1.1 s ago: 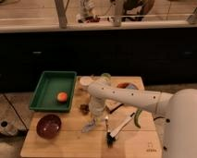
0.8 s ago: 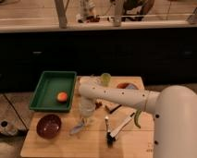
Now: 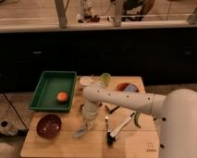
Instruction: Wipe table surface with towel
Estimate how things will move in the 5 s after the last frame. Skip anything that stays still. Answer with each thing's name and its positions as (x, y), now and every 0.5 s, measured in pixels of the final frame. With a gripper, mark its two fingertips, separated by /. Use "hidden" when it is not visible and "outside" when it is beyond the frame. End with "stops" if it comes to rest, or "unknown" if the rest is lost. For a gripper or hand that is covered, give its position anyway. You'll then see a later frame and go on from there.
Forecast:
blue-gray towel: (81, 131) (89, 128) stops
robot's right gripper: (86, 130)/(85, 129) (94, 127)/(93, 126) stops

